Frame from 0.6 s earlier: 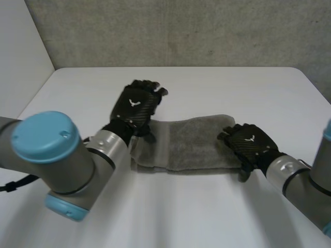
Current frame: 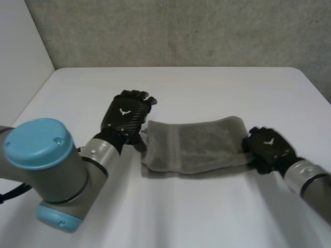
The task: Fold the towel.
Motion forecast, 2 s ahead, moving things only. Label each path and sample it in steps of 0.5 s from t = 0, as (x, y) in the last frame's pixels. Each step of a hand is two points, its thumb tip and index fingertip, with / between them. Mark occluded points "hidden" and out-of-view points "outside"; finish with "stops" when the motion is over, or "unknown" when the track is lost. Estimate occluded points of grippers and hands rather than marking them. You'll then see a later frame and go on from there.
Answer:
gray towel: (195, 146) (191, 151) (187, 156) stops
left black-gloved robot hand: (143, 150)/(155, 102) (140, 141)/(149, 92) (142, 141)/(149, 93) (161, 164)/(167, 121) (152, 134)/(157, 84)
right black-gloved robot hand: (251, 163)/(245, 147) (219, 165)/(202, 132) (197, 167)/(175, 122) (214, 166)/(203, 124) (219, 134)/(207, 86)

